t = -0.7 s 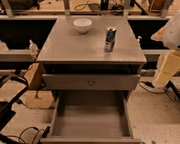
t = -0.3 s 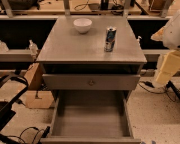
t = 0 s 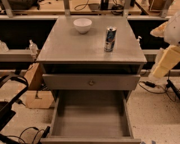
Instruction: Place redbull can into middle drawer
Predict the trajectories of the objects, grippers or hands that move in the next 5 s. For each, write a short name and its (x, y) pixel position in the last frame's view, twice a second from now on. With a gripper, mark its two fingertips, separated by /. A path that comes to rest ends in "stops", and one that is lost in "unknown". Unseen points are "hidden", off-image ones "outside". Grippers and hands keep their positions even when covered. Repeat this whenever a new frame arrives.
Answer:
robot gripper: (151, 78)/(151, 33) (147, 63)/(156, 24) (142, 56)/(155, 20) (137, 52)/(152, 19) (131, 49)/(148, 18) (121, 46)/(138, 20) (110, 42)/(128, 22) (105, 41)/(119, 26) (103, 39)/(113, 30) (103, 37)/(110, 30) (102, 37)/(109, 31)

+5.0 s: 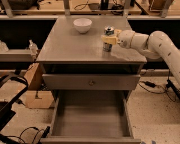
Red Bull can: (108, 39) (108, 34) (111, 40) (113, 51) (112, 65) (112, 78) (106, 90) (100, 100) (97, 104) (94, 107) (87, 111)
robot gripper: (102, 37)/(109, 31) (101, 34)/(110, 26) (104, 41)/(113, 31) (106, 53)/(115, 41) (105, 66)/(114, 56) (105, 79)/(113, 70) (100, 92)/(107, 82) (94, 102)/(100, 93) (91, 106)/(97, 97) (88, 109)/(93, 100) (82, 113)/(87, 105)

